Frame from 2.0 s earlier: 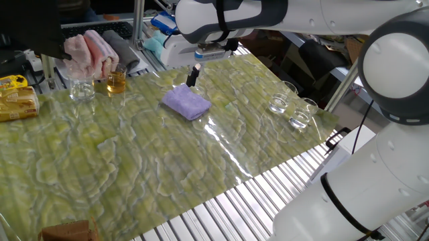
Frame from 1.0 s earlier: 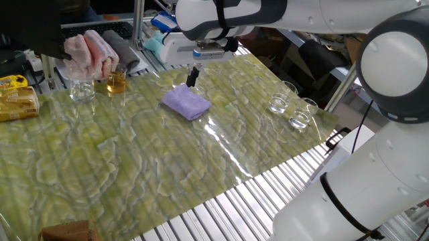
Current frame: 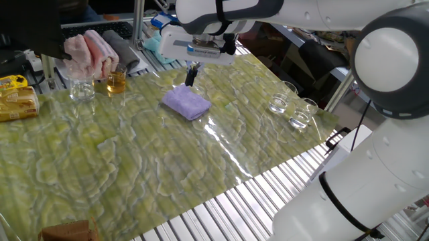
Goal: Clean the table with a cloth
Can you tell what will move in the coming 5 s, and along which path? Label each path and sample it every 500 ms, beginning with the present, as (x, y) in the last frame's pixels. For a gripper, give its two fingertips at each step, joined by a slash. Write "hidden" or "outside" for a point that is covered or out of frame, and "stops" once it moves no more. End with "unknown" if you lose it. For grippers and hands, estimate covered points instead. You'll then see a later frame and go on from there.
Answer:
gripper: (189, 84)/(189, 84) (190, 76)/(190, 76) (191, 70)/(191, 70) (190, 66)/(190, 66) (190, 66)/(190, 66) (191, 66)/(191, 66) (191, 66)/(191, 66) (191, 66)/(191, 66) (191, 66)/(191, 66) (204, 67)/(178, 65) (206, 69)/(182, 68)

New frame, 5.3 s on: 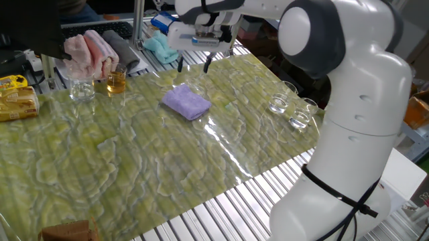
gripper: (204, 71)/(181, 71) (200, 75)/(178, 76) (197, 78)/(176, 80) (197, 83)/(176, 85) (198, 85)/(178, 87) (199, 85)/(178, 86) (199, 86)/(178, 87) (198, 89)/(177, 91) (195, 95)/(175, 98) (193, 99)/(174, 102) (193, 100)/(173, 103)

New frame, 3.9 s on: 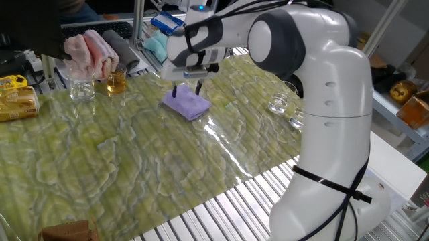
purple cloth: (187, 102) (187, 102) (187, 103) (187, 103) (187, 104) (186, 104) (185, 105) (181, 107) (178, 108) (174, 110) (172, 111)
gripper: (196, 94)/(175, 96) (194, 97)/(174, 100) (193, 100)/(173, 103) (193, 100)/(173, 103) (193, 100)/(173, 103) (193, 100)/(173, 103) (183, 103)/(182, 103) (178, 103)/(176, 103) (174, 105)/(172, 105) (171, 107)/(169, 107) (170, 107)/(168, 107)

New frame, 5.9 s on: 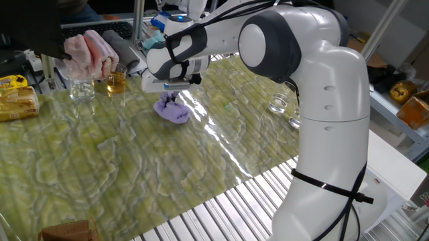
purple cloth: (172, 110) (172, 111) (171, 114) (170, 116) (164, 119) (156, 123) (153, 125) (149, 127) (147, 127) (148, 126) (155, 123)
gripper: (170, 107)/(168, 108) (170, 108)/(168, 108) (169, 112)/(168, 113) (166, 114)/(165, 114) (160, 116)/(158, 116) (152, 119)/(150, 119) (149, 120)/(147, 120) (145, 122)/(143, 122) (144, 123)/(142, 123) (145, 122)/(143, 122) (154, 118)/(152, 118)

